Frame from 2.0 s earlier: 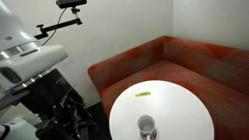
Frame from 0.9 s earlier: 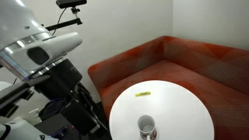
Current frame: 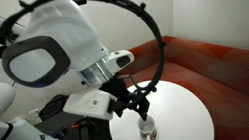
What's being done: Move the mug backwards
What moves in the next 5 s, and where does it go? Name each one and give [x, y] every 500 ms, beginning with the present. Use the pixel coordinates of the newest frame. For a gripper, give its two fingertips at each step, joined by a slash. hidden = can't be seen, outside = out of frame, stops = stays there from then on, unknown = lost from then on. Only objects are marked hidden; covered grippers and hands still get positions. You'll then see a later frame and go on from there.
gripper: [145, 117]/[123, 115] [154, 118]/[132, 119] [156, 118]/[135, 118] [156, 117]/[135, 118] [159, 117]/[140, 119] [162, 118]/[143, 120] [162, 120]/[145, 122] [165, 122]/[148, 125] [164, 123]/[152, 125] [159, 125]/[157, 125] [159, 126]/[157, 126]

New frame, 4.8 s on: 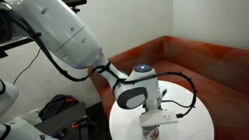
white mug with red pattern: [150, 128] [152, 129] [157, 129] [164, 127] [172, 126] [178, 124] [182, 122] stops
gripper: [159, 125]/[157, 125] [161, 128]/[159, 128] [167, 126]/[165, 126] [174, 126]/[172, 126] [184, 124]/[181, 124] [190, 122]/[188, 122] [193, 121]/[191, 121] [193, 121]/[191, 121] [194, 120]/[191, 120] [200, 117]/[187, 118] [200, 110]/[184, 112]

